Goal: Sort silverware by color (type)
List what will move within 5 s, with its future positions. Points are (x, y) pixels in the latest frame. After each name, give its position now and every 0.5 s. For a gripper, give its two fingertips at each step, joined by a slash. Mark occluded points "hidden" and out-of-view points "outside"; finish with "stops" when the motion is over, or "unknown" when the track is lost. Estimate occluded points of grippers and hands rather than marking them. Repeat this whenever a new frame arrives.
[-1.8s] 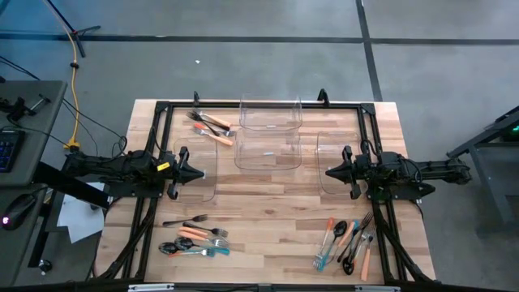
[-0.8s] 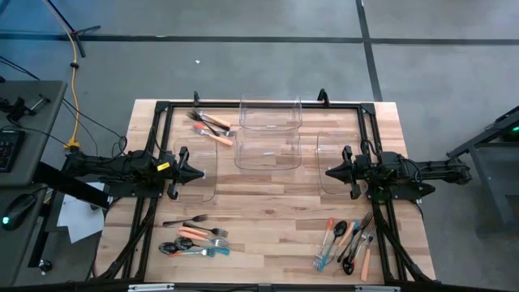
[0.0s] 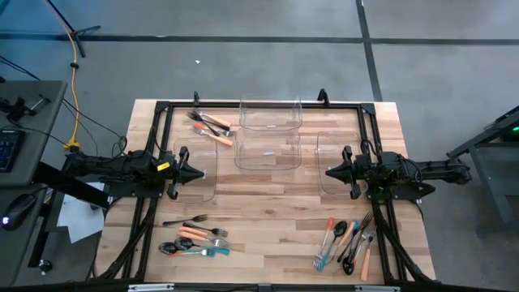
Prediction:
robot's right gripper: (325, 173)/(325, 173) (325, 173)/(325, 173) (325, 173)/(325, 173) (325, 173)/(325, 173) (325, 173)/(325, 173) (325, 173)/(325, 173) (325, 173)/(325, 173) (325, 173)/(325, 173) (325, 173)/(325, 173) (325, 173)/(325, 173) (350, 154)/(350, 154)

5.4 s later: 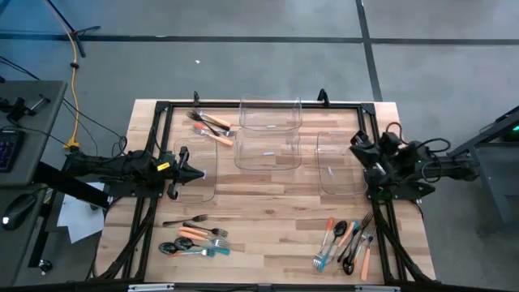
robot's left gripper: (204, 175)/(204, 176) (204, 175)/(204, 176) (204, 175)/(204, 176) (200, 160)/(200, 160) (202, 147)/(202, 147) (203, 141)/(203, 141) (208, 147)/(207, 151) (209, 143)/(206, 155) (208, 189)/(205, 201) (188, 238)/(184, 251) (182, 250)/(181, 262)
robot's right gripper: (345, 149)/(345, 149) (308, 161)/(308, 161) (301, 158)/(301, 158) (301, 157)/(301, 157) (306, 150)/(306, 150) (307, 149)/(307, 149) (307, 149)/(307, 149) (307, 149)/(307, 149) (307, 149)/(307, 149) (304, 152)/(304, 152) (302, 155)/(302, 155)

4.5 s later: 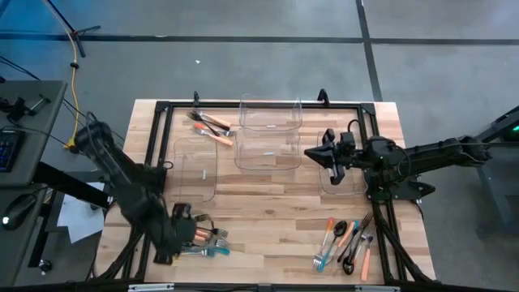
metal fork with coral handle: (191, 253) (191, 253) (191, 253) (191, 253) (191, 253) (191, 253) (191, 253) (191, 253) (199, 233) (212, 201) (224, 176)
robot's left gripper: (188, 238)/(184, 251) (182, 250)/(181, 262) (183, 251)/(182, 264) (182, 253)/(182, 264) (182, 253)/(182, 263) (184, 255)/(184, 265) (185, 255)/(185, 265) (185, 257)/(185, 258) (186, 260)/(186, 260) (205, 216)/(205, 216) (232, 147)/(232, 147)

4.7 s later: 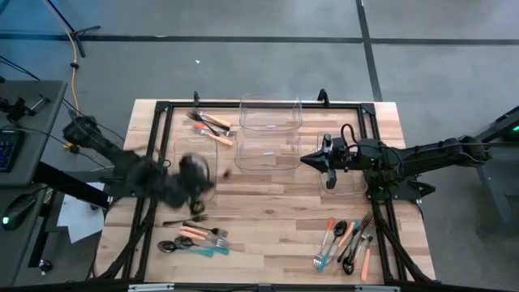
metal fork with coral handle: (217, 187) (229, 168) (242, 148) (242, 148) (244, 149) (253, 150) (269, 150) (269, 149) (270, 149) (286, 148) (310, 148)
robot's left gripper: (217, 176)/(217, 176) (237, 142)/(237, 142) (243, 149)/(243, 149) (243, 150)/(243, 150) (243, 150)/(243, 150) (257, 154)/(257, 154) (270, 153)/(270, 153) (270, 153)/(270, 153) (269, 152)/(270, 155) (241, 140)/(243, 149) (225, 138)/(226, 145)
robot's right gripper: (300, 159)/(300, 159) (300, 155)/(300, 155) (285, 153)/(285, 153) (285, 153)/(285, 153) (281, 153)/(283, 143) (270, 153)/(272, 139) (265, 153)/(267, 141) (266, 147)/(266, 146) (266, 147)/(266, 147) (284, 148)/(284, 148) (310, 148)/(310, 148)

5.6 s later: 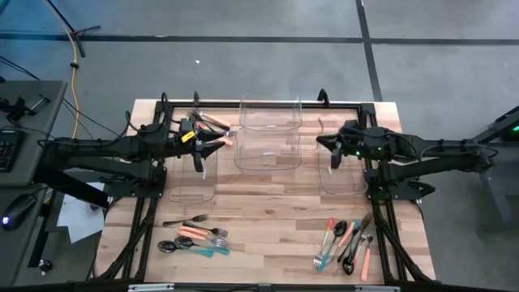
metal fork with coral handle: (319, 136) (336, 158) (336, 165) (336, 171) stops
robot's right gripper: (318, 138)/(318, 138) (335, 153)/(335, 153) (336, 165)/(336, 165) (336, 168)/(336, 168) (335, 169)/(338, 169) (328, 156)/(336, 153) (308, 142)/(311, 134) (305, 147)/(307, 137) (304, 155)/(305, 150) (314, 218)/(321, 215) (320, 241)/(329, 240)

